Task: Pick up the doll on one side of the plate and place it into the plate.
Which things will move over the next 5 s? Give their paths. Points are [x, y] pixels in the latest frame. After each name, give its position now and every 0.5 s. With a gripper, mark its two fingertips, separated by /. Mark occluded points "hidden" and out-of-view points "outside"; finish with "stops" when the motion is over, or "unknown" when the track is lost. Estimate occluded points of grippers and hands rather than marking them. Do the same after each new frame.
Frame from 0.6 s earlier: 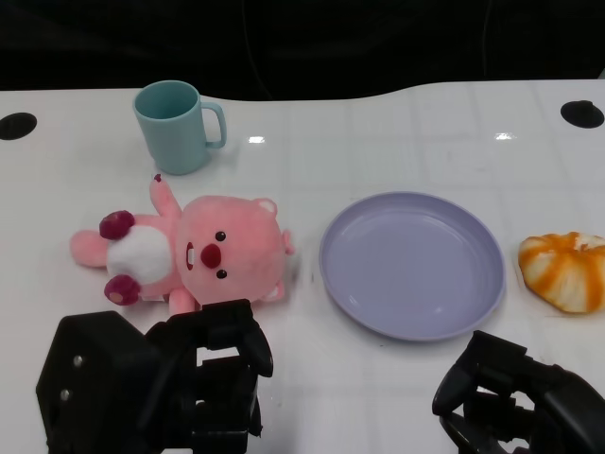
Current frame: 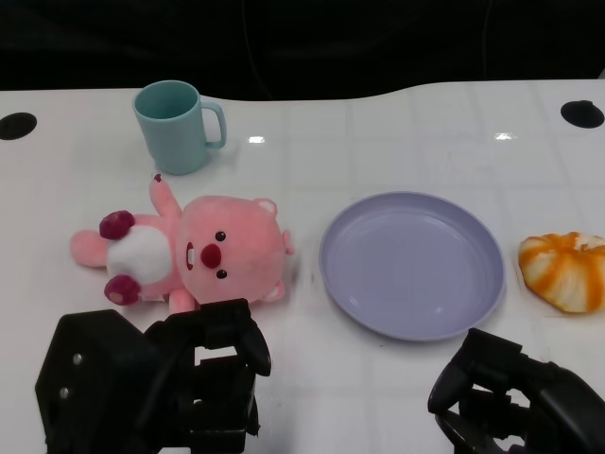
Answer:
left gripper: [253, 396]/[267, 375] [253, 370]/[265, 335] [252, 345]/[264, 295] [234, 318]/[240, 236] [193, 293]/[189, 165] [176, 286]/[170, 166] [176, 288]/[175, 192] [172, 287]/[180, 211] [164, 282]/[174, 215] [162, 283]/[174, 217] [167, 286]/[175, 218]
right gripper: [437, 416]/[431, 410] [434, 415]/[428, 409] [431, 415]/[424, 409] [429, 414]/[423, 408] [431, 413]/[425, 407] [432, 414]/[427, 408] [432, 418]/[426, 411] [430, 421]/[424, 414] stops

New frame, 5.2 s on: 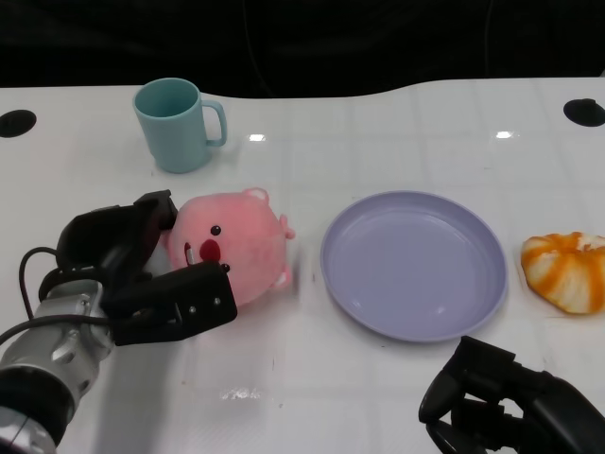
pink plush doll: [192, 254] [230, 231] [299, 222] [377, 225] [411, 243] [402, 243] [392, 242] stops
left gripper: [169, 286]/[175, 218] [206, 262]/[214, 189] [275, 253]/[285, 177] [353, 255]/[367, 180] [380, 262]/[404, 196] [371, 253]/[385, 164] [362, 243]/[367, 132] [330, 264]/[335, 174] [283, 306]/[295, 264] [251, 345]/[266, 330] [243, 379]/[252, 358]
right gripper: [427, 426]/[422, 419] [427, 426]/[421, 420] [421, 429]/[415, 422] [412, 433]/[407, 426] [409, 434]/[404, 428] [414, 433]/[408, 427] [418, 433]/[412, 426] [421, 432]/[415, 425] [423, 431]/[417, 424] stops

